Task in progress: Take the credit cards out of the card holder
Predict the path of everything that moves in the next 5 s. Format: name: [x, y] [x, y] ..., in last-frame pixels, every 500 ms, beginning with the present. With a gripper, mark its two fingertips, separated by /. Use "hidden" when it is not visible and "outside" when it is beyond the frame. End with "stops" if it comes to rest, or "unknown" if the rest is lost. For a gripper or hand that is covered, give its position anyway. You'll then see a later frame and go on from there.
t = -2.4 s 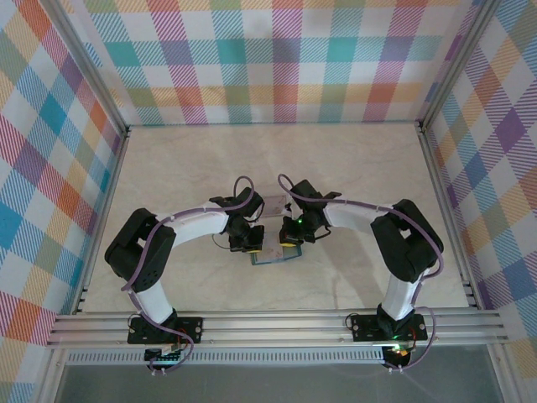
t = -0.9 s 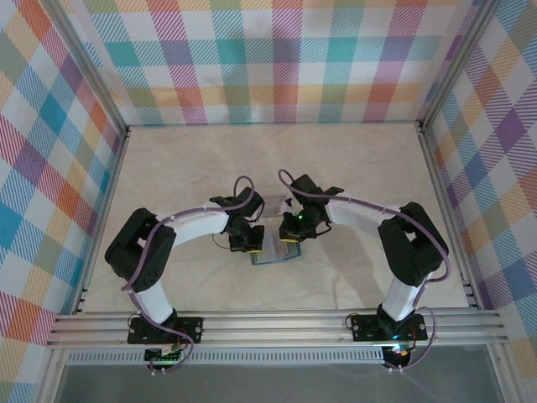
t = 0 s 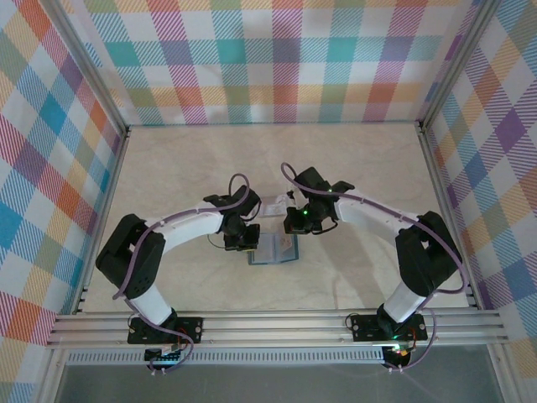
pale pink credit card: [285, 240] [284, 210] [273, 198] [273, 199] [274, 201] stops
robot's left gripper: [254, 247]/[255, 247] [245, 242]/[245, 242] [239, 248]/[240, 248] [236, 250]/[236, 250] [235, 251]/[235, 251] [235, 251]/[235, 251] [235, 249]/[236, 249] [241, 246]/[241, 246] [248, 244]/[248, 244] [245, 246]/[245, 246] [245, 247]/[245, 247]
robot's right gripper: [291, 226]/[291, 226] [287, 206]/[288, 206] [285, 192]/[285, 191] [281, 189]/[281, 188] [278, 191]/[278, 190] [279, 197]/[278, 193] [279, 188]/[278, 182] [277, 176]/[282, 172] [276, 220]/[280, 220] [262, 233]/[264, 234] [253, 237]/[257, 239]

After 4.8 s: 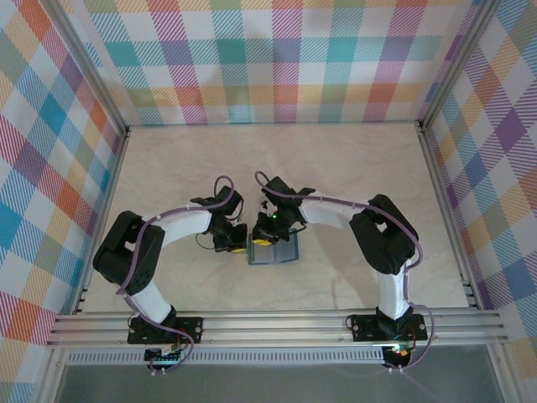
robot's left gripper: [245, 247]/[245, 247] [245, 247]/[245, 247] [245, 247]/[245, 247] [245, 247]/[245, 247] [245, 247]/[245, 247] [244, 247]/[245, 247] [244, 248]/[244, 248] [248, 243]/[248, 243] [259, 247]/[259, 247] [256, 249]/[256, 249] [256, 249]/[256, 249]
robot's right gripper: [256, 237]/[260, 238] [253, 241]/[260, 242] [258, 241]/[268, 242] [263, 240]/[278, 238] [266, 241]/[284, 239] [276, 241]/[294, 237] [287, 239]/[305, 235] [287, 239]/[299, 237] [287, 238]/[300, 236] [276, 233]/[285, 233] [263, 237]/[270, 238]

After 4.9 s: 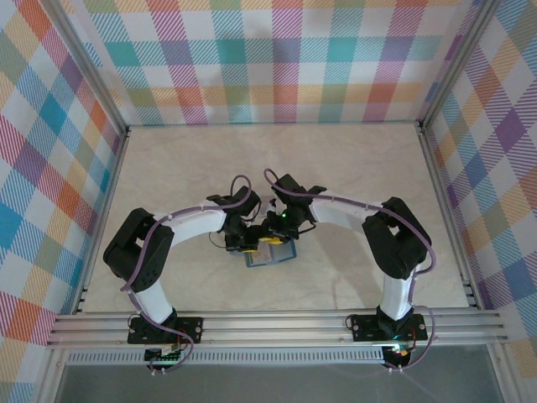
pale pink credit card: [261, 249] [261, 249] [261, 249] [263, 249] [265, 248] [267, 248] [267, 249] [267, 249] [268, 249] [270, 248] [278, 245]
robot's right gripper: [264, 235]/[271, 236] [261, 238]/[268, 240] [263, 240]/[270, 242] [269, 239]/[277, 240] [269, 236]/[279, 237] [271, 239]/[280, 240] [271, 240]/[280, 241] [271, 240]/[278, 242] [272, 239]/[276, 240] [276, 236]/[277, 237] [286, 234]/[286, 234]

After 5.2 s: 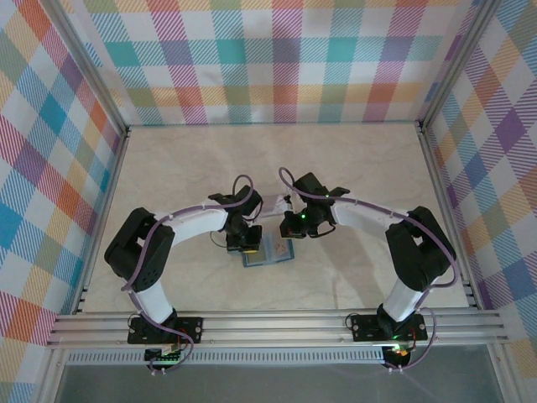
pale pink credit card: [281, 244] [290, 233] [283, 205] [274, 198] [274, 201] stops
robot's left gripper: [257, 250]/[257, 250] [251, 242]/[251, 242] [235, 239]/[235, 239] [232, 242]/[233, 242] [232, 243]/[232, 243] [230, 245]/[230, 245] [231, 245]/[231, 245] [235, 245]/[235, 245] [241, 243]/[241, 243] stops
robot's right gripper: [285, 231]/[286, 231] [294, 221]/[294, 221] [291, 203]/[291, 202] [283, 189]/[283, 188] [280, 191]/[280, 190] [278, 195]/[278, 195] [279, 194]/[278, 189] [277, 187]/[277, 183] [274, 195]/[275, 194] [272, 211]/[273, 211] [267, 223]/[269, 223]

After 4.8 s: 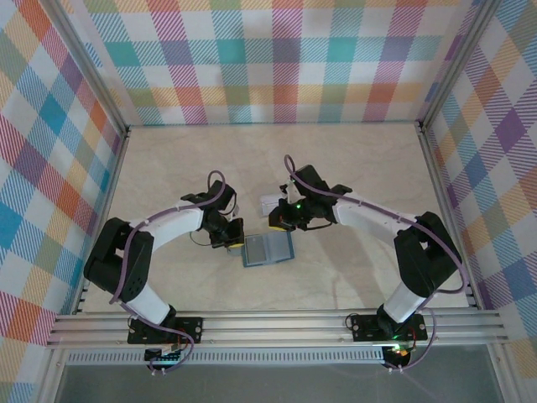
robot's right gripper: [271, 221]/[272, 221] [265, 232]/[266, 233] [254, 238]/[256, 238] [250, 244]/[253, 245] [254, 246]/[261, 246] [256, 246]/[268, 245] [258, 246]/[274, 244] [262, 245]/[280, 241] [271, 243]/[289, 238] [284, 242]/[302, 237] [286, 242]/[304, 237]

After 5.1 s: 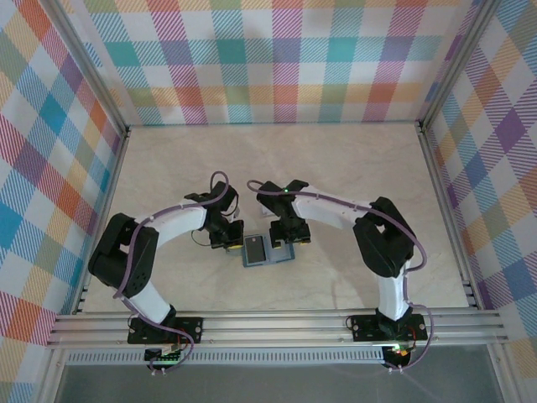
robot's left gripper: [243, 244]/[243, 244] [250, 243]/[250, 242] [253, 245]/[253, 245] [253, 250]/[253, 250] [253, 248]/[253, 248] [253, 248]/[253, 248] [252, 248]/[253, 248] [251, 249]/[251, 249] [265, 245]/[265, 245] [275, 246]/[275, 246] [276, 249]/[276, 249]
robot's right gripper: [283, 240]/[302, 236] [269, 235]/[277, 235] [267, 236]/[269, 236] [287, 235]/[287, 235] [290, 238]/[291, 238] [291, 240]/[300, 238] [285, 234]/[294, 232] [273, 230]/[282, 229] [281, 226]/[289, 226] [288, 227]/[297, 228] [292, 230]/[301, 230]

